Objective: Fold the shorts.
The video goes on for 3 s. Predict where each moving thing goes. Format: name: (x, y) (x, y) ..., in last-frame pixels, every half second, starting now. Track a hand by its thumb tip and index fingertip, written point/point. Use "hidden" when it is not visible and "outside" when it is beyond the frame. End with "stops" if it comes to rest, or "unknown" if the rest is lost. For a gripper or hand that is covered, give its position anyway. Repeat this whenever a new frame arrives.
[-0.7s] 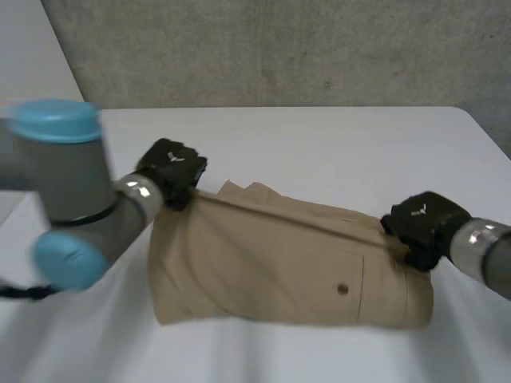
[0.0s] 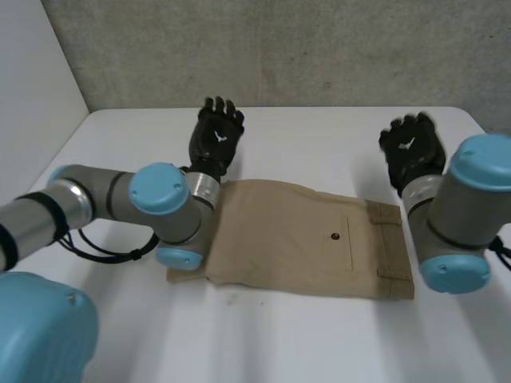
khaki shorts: (290, 240) (300, 244) (310, 249) (310, 253) (296, 258) (282, 263) (282, 263)
left black robot hand: (227, 156)/(240, 117) (203, 200)/(214, 148) (179, 245)/(187, 180) (178, 271)/(185, 200) (212, 270)/(220, 203) (245, 269)/(255, 205) (232, 265)/(241, 196)
right black robot hand: (394, 177)/(384, 138) (410, 193)/(398, 160) (426, 209)/(412, 183) (416, 227)/(401, 198) (369, 247)/(351, 204) (321, 267)/(301, 209) (333, 237)/(308, 174)

